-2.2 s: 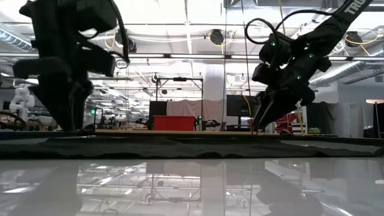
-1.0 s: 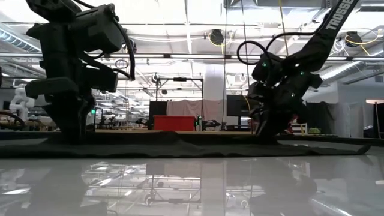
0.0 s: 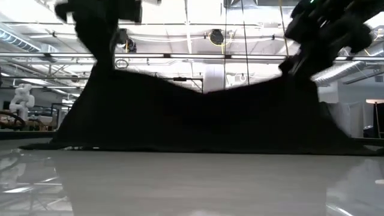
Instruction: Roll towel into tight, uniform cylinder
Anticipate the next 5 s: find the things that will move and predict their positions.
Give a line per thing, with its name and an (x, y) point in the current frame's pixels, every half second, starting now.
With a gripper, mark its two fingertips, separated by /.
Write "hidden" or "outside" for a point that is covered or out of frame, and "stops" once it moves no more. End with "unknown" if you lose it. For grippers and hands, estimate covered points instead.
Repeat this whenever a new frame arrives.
dark towel: (197, 117) (210, 67) (212, 80) (215, 107) (215, 136) (217, 144) (219, 145) (219, 145) (210, 145) (201, 145) (201, 145)
robot's left gripper: (114, 74)/(114, 74) outside outside (130, 68)/(130, 68) (139, 107)/(139, 109) (133, 95)/(134, 103) (153, 117)/(152, 122) (149, 138)/(146, 142) (148, 143)/(146, 146) (182, 130)/(183, 127) (143, 125)/(141, 130)
robot's right gripper: (293, 82)/(293, 82) outside (382, 15)/(382, 16) (315, 83)/(314, 83) (293, 120)/(292, 120) (288, 117)/(288, 114) (298, 107)/(291, 112) (321, 116)/(308, 123) (307, 158)/(300, 156) (284, 140)/(284, 135) (268, 122)/(264, 123)

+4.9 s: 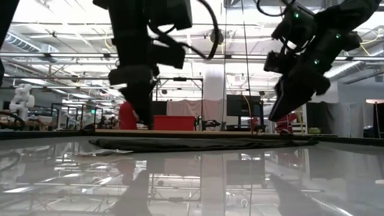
dark towel: (201, 145) (201, 145) (203, 146) (215, 146) (215, 146) (215, 147) (218, 147) (231, 148) (243, 148) (249, 147) (261, 142)
robot's left gripper: (150, 119)/(148, 124) (129, 139)/(126, 144) (158, 144)/(157, 145) (161, 137)/(156, 138) (152, 132)/(142, 140) (155, 131)/(144, 139) (160, 129)/(146, 139) (160, 149)/(133, 162) (167, 151)/(148, 165) (174, 154)/(173, 155) (186, 145)/(186, 145)
robot's right gripper: (272, 124)/(270, 123) (256, 144)/(254, 143) (265, 148)/(264, 142) (266, 121)/(262, 117) (296, 117)/(275, 114) (301, 143)/(273, 136) (307, 176)/(287, 168) (333, 170)/(332, 169) (332, 169)/(331, 168) (340, 167)/(339, 167) (367, 129)/(366, 129)

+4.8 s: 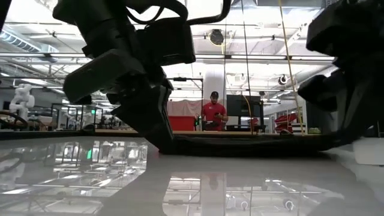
dark towel: (255, 145) (270, 138) (271, 139) (272, 141) (273, 142) (277, 141) (282, 139) (286, 140) (291, 149) (291, 146) (290, 145)
robot's left gripper: (178, 150)/(177, 150) (206, 120)/(206, 120) (196, 134)/(196, 134) (198, 134)/(198, 133) (198, 134)/(199, 133) (199, 133)/(200, 133) (194, 134)/(194, 133) (184, 121)/(184, 119) (184, 132)/(184, 121) (192, 131)/(178, 131) (196, 142)/(168, 168)
robot's right gripper: (347, 139)/(346, 139) outside outside outside/(365, 126) outside/(362, 159) outside outside outside outside outside outside

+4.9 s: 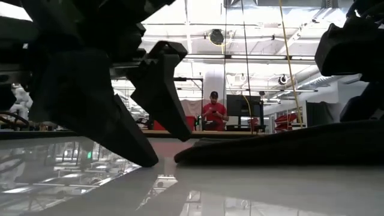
dark towel: (291, 146) (288, 141) (288, 144) (288, 146) (289, 146) (289, 146) (289, 149) (289, 147) (283, 139) (282, 143) (282, 150)
robot's left gripper: (191, 139)/(159, 165) (201, 148)/(197, 153) (199, 164)/(198, 164) (198, 162)/(198, 162) (202, 160)/(202, 160) (203, 160)/(203, 160) (203, 160)/(203, 160) (199, 160)/(199, 160) (186, 139)/(186, 137) (158, 165)/(138, 142) (111, 135)/outside

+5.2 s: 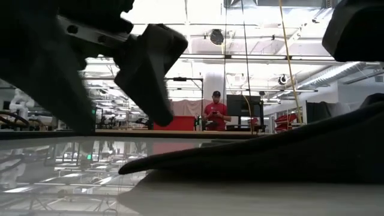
robot's left gripper: (166, 121)/(91, 126) (180, 143)/(109, 165) (184, 157)/(148, 183) (185, 163)/(184, 163) (174, 163)/(174, 162) (171, 160)/(171, 160) (178, 158)/(178, 158) (195, 155)/(195, 155) (180, 147)/(180, 147) (183, 146)/(183, 146) (183, 146)/(183, 146)

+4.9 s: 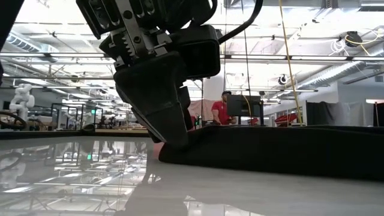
dark towel: (283, 151) (283, 151) (283, 151) (279, 156) (280, 153) (286, 136) (283, 134) (277, 149) (278, 156) (279, 159) (280, 159)
robot's left gripper: (183, 146)/(183, 146) (183, 146)/(183, 146) (183, 148)/(182, 143) (185, 149)/(182, 141) (174, 155)/(173, 154) (197, 104)/(197, 103) (200, 97)/(200, 97) (214, 125)/(217, 105) (186, 113)/(180, 83) (202, 73)/(176, 60) (214, 132)/(171, 135)

